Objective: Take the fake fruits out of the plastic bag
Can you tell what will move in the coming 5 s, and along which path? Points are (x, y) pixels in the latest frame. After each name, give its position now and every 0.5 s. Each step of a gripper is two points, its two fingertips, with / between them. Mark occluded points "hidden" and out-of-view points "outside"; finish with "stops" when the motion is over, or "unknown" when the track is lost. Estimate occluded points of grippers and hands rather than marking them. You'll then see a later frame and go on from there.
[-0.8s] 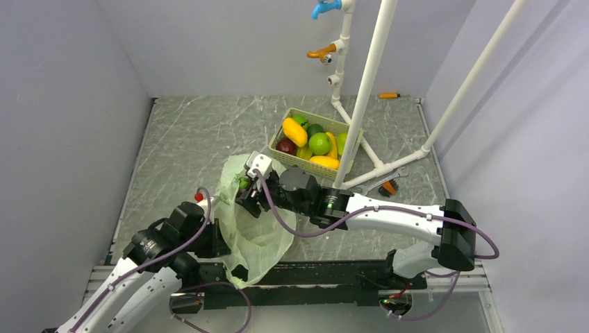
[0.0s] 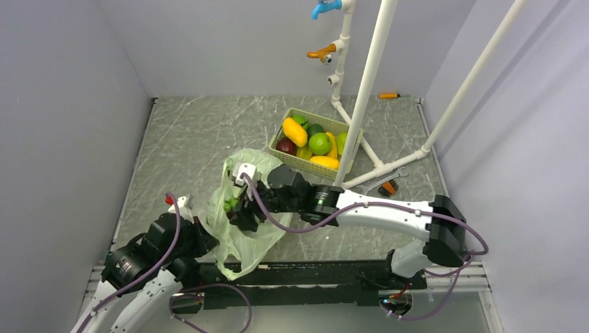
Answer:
dark grapes with green leaves: (235, 207) (252, 161) hidden hidden hidden hidden hidden (306, 124) stops
robot's right gripper: (231, 220)/(238, 199) (246, 165)/(263, 147) (280, 112)/(299, 105) (313, 126)/(328, 119) (312, 129)/(328, 123) (303, 138)/(326, 130) (268, 163)/(289, 142) (239, 225)/(243, 209) (239, 227)/(248, 206) (237, 228)/(248, 204) (237, 225)/(245, 208)

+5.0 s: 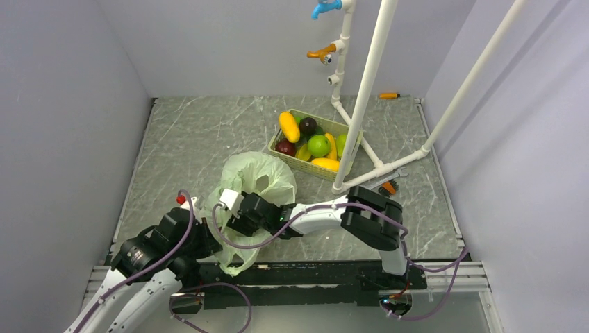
light green plastic bag: (250, 210) (250, 209) (248, 209) (246, 210) (247, 210) (250, 203) (249, 190) (244, 184) (239, 181) (221, 171) (210, 168)
robot's left gripper: (221, 247)/(221, 247) (221, 246)/(221, 246) (221, 247)/(221, 247) (221, 247)/(221, 247) (221, 247)/(221, 247) (219, 239)/(219, 239) (218, 191)/(218, 191) (206, 187)/(206, 187) (186, 188)/(186, 188) (159, 164)/(159, 164) (135, 143)/(168, 136)
robot's right gripper: (238, 225)/(245, 208) (235, 219)/(244, 202) (235, 211)/(245, 192) (237, 204)/(247, 185) (255, 133)/(273, 122) (304, 122)/(319, 117) (316, 129)/(330, 124) (307, 137)/(329, 129) (301, 132)/(324, 124) (290, 128)/(316, 118) (291, 146)/(318, 131)

